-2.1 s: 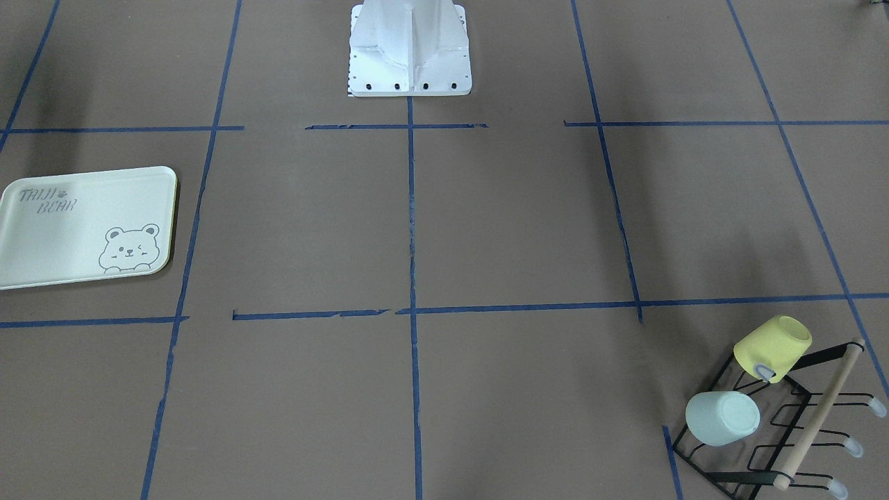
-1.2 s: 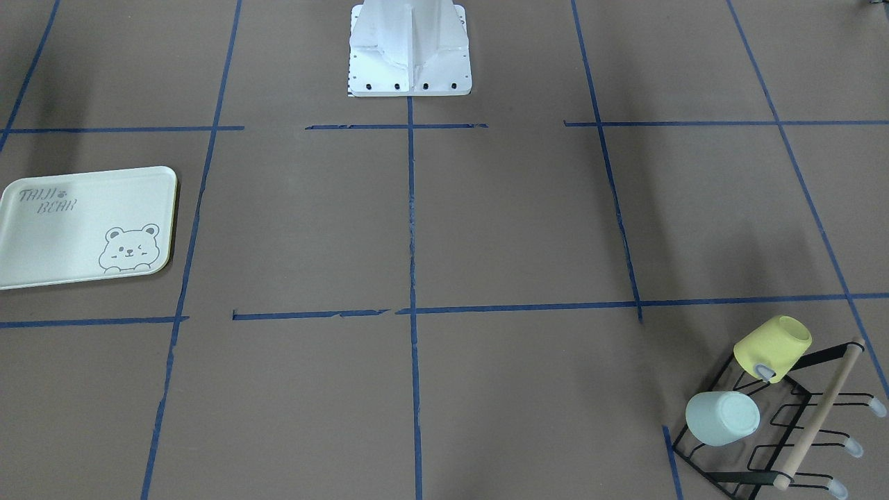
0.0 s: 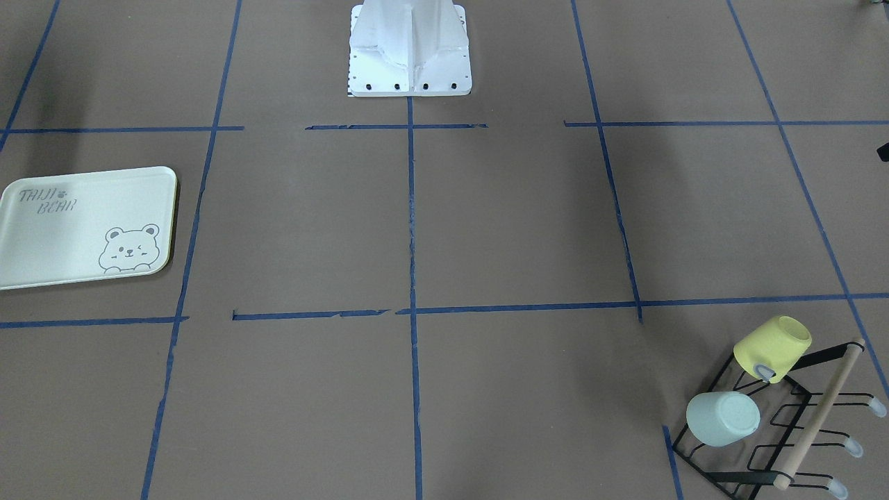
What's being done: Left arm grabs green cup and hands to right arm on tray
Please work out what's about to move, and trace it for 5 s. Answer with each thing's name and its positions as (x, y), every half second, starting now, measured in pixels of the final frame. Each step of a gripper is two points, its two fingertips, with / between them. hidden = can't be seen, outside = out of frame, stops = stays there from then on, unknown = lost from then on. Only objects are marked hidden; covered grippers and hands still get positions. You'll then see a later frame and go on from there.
pale green cup: (722, 418) (722, 418) (722, 418) (722, 418) (722, 418) (722, 418) (722, 418) (719, 408) (707, 367) (694, 325) (661, 282)
robot's left gripper: outside/(880, 161) (875, 252)/(820, 255) (824, 349)/(757, 358) (790, 407)/(723, 416) (777, 415)/(712, 422) (766, 413)/(705, 419) (761, 412)/(704, 418) (752, 413)/(709, 418) (769, 393)/(724, 396) (782, 338)/(733, 341) (673, 262)/(633, 265)

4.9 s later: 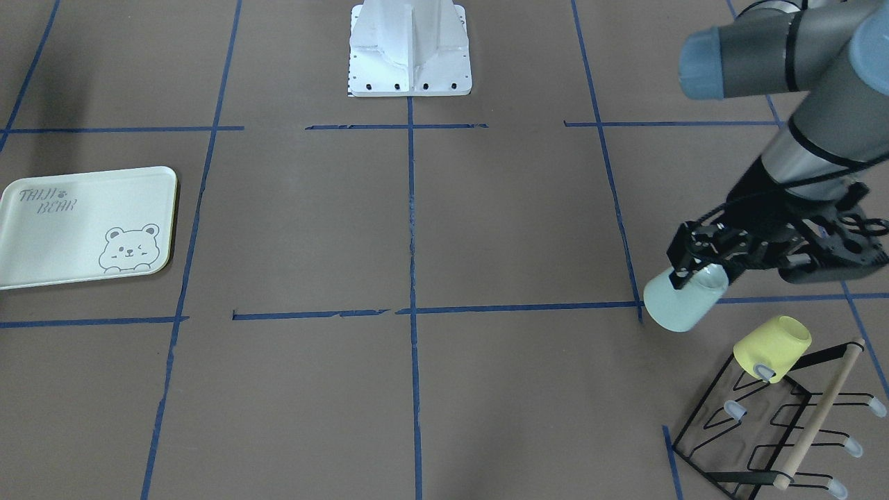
pale green cup: (685, 296) (605, 248) (526, 200) (450, 152) (424, 97) (402, 52) (390, 33) (385, 27) (380, 21) (372, 23) (363, 29)
robot's left gripper: (720, 283)/(677, 286) (582, 236)/(550, 235) (509, 198)/(488, 189) (475, 151)/(461, 139) (443, 104)/(436, 86) (421, 61)/(418, 40) (411, 46)/(409, 24) (407, 42)/(405, 21) (402, 36)/(399, 15) (401, 33)/(398, 11) (406, 41)/(404, 14)
robot's right gripper: outside (53, 163)/(3, 181) (218, 165)/(175, 184) (345, 104)/(311, 131) (354, 33)/(336, 72) outside/(345, 36) outside/(360, 21) outside/(368, 13) outside/(370, 14) outside/(370, 8) (368, 2)/(368, 4)

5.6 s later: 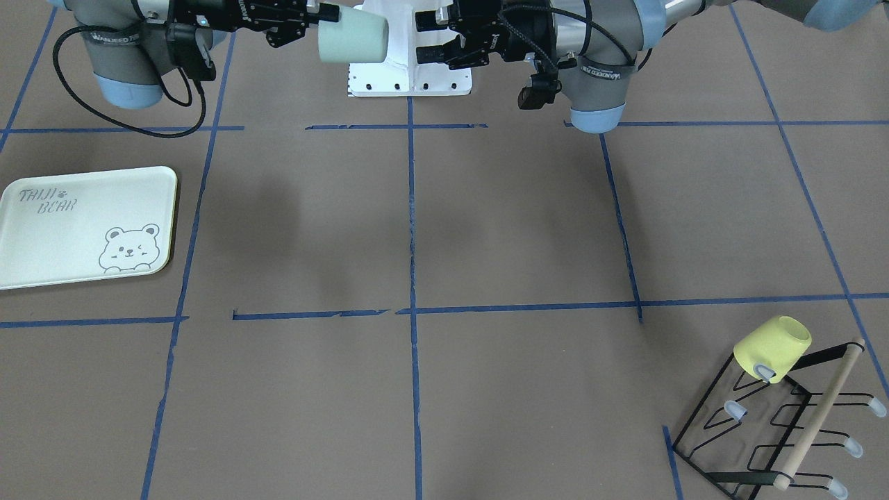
pale green cup: (353, 35) (225, 161) (138, 224) (87, 230) (45, 233) (49, 221) (57, 218) (65, 218) stops
robot's left gripper: (415, 57)/(414, 26) (426, 113)/(417, 92) (455, 181)/(427, 171) (483, 207)/(447, 203) (491, 214)/(455, 211) (494, 216)/(458, 214) (499, 220)/(463, 218) (551, 230)/(509, 227) (681, 215)/(633, 206) (832, 199)/(780, 184) (888, 183)/(838, 170)
robot's right gripper: (340, 19)/(340, 21) (235, 162)/(235, 162) (75, 237)/(74, 237) (43, 249)/(42, 249) (57, 224)/(55, 224) (63, 213)/(61, 213) (78, 211)/(73, 211) (92, 195)/(55, 199) (15, 169)/outside outside outside

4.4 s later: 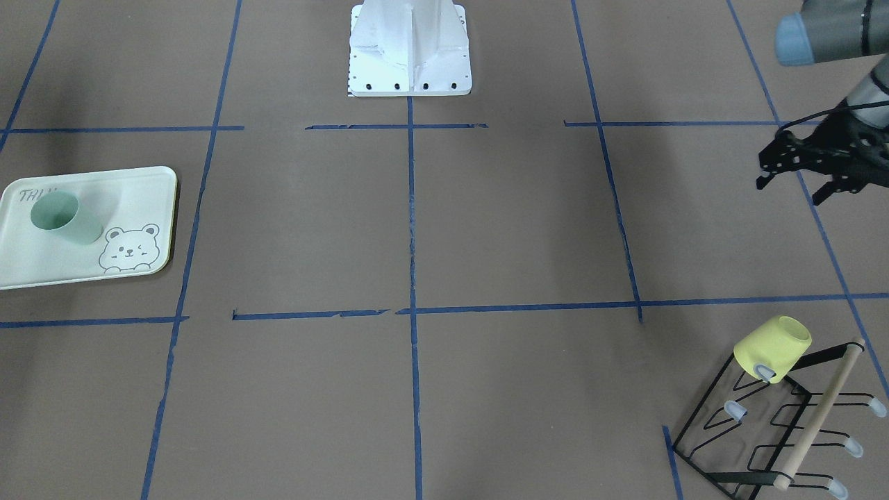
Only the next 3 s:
robot's left gripper: (810, 202)/(758, 188) (884, 186)/(833, 171) outside/(850, 162) outside/(849, 147) (886, 146)/(841, 135) outside/(855, 118) outside/(877, 117)

